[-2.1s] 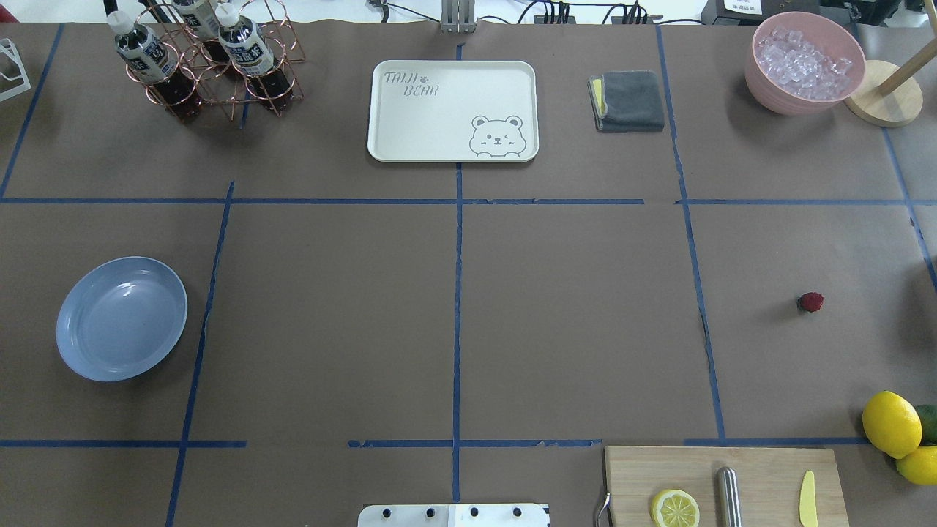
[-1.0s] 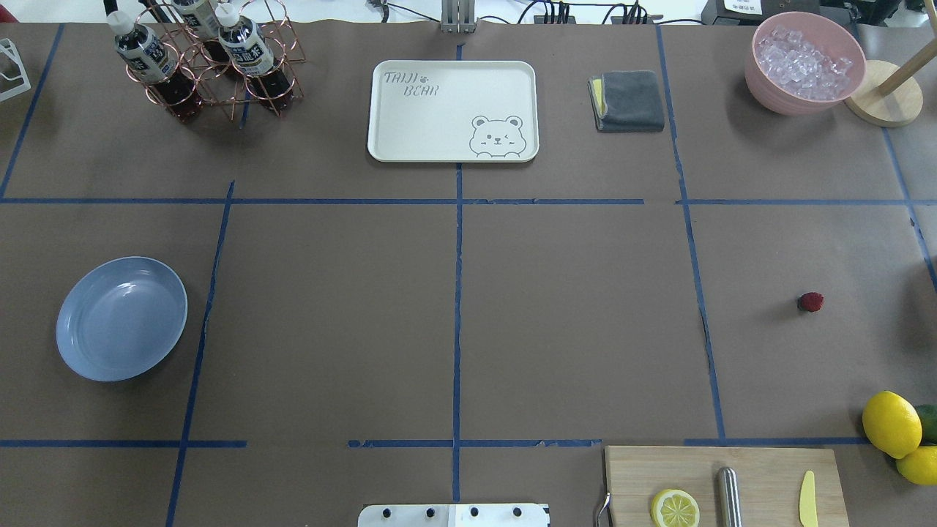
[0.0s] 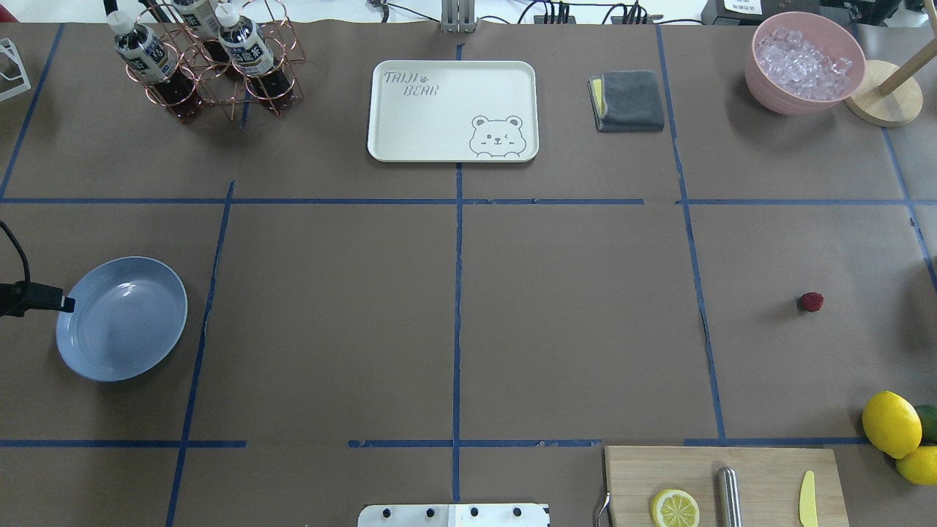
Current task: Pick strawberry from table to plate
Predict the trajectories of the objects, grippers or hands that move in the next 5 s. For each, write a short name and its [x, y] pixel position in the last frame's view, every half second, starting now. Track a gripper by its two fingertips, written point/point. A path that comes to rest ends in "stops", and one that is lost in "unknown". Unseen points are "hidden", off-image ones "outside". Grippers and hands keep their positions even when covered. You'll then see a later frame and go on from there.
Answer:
blue plate: [122, 318] [122, 318] [122, 318] [127, 324] [169, 297] [246, 226] [314, 197] [371, 239] [427, 281] [460, 305] [460, 305]
robot's left gripper: [24, 309]/[71, 305] [39, 317]/[79, 315] [53, 322]/[83, 322] [72, 323]/[74, 323] [81, 306]/[83, 306] [158, 213]/[161, 212] [291, 219]/[294, 218] [384, 295]/[386, 294] [398, 319]/[404, 317] [352, 274]/[393, 257] [301, 224]/[355, 204]
robot's right gripper: outside outside outside outside outside outside outside outside [932, 165]/outside [895, 181]/outside [833, 239]/[888, 241]

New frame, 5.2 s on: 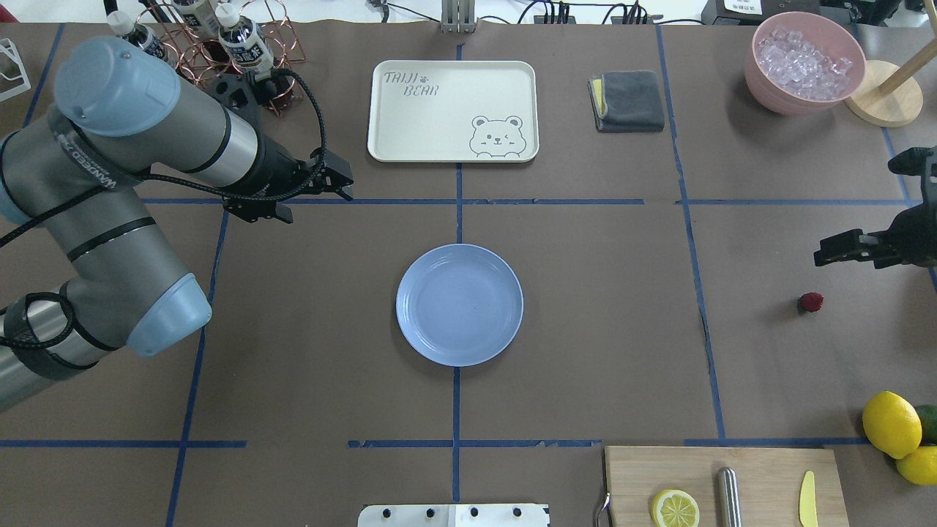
red strawberry: [811, 302] [811, 302] [811, 302] [811, 302] [810, 302] [791, 291] [722, 275] [594, 261] [509, 269] [460, 290] [459, 297]
robot's left gripper: [294, 216]/[348, 196] [289, 209]/[343, 189] [288, 209]/[343, 189] [288, 209]/[343, 189] [289, 209]/[343, 189] [284, 207]/[338, 186] [220, 175]/[276, 164] [113, 158]/[173, 158] outside/[56, 163] outside/[13, 158] outside/[8, 154]
robot's right gripper: [816, 259]/[870, 261] [792, 291]/[844, 291] [781, 293]/[823, 291] [784, 297]/[823, 295] [786, 300]/[820, 299] [786, 295]/[804, 294] [715, 258]/[733, 257] [572, 245]/[592, 246] [476, 265]/[496, 266] [449, 286]/[468, 287] [448, 295]/[468, 296]

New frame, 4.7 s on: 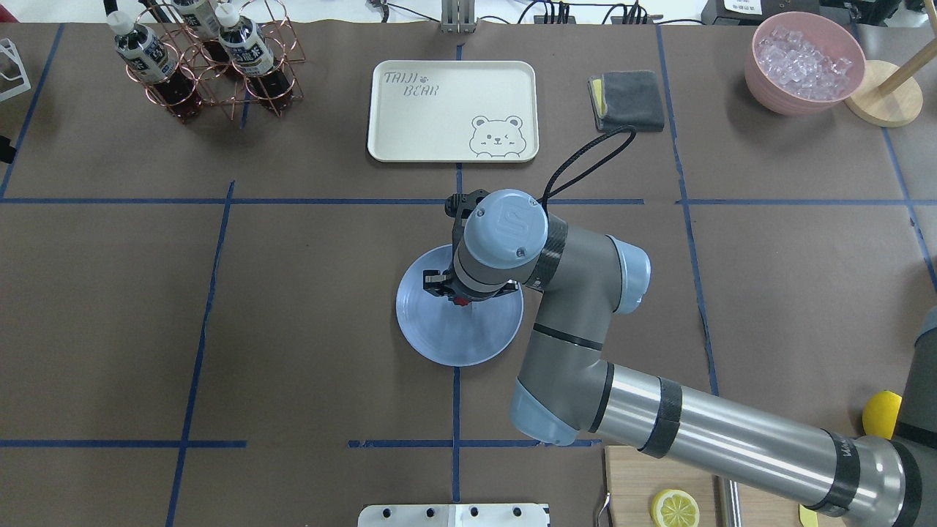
robot's left gripper: outside/[10, 156] outside/[8, 153] outside/[8, 152] outside outside outside outside stops
robot's right gripper: [449, 293]/[468, 294] [446, 295]/[467, 295] [428, 275]/[484, 278] [556, 201]/[618, 197] [776, 160]/[836, 151] outside outside outside stops

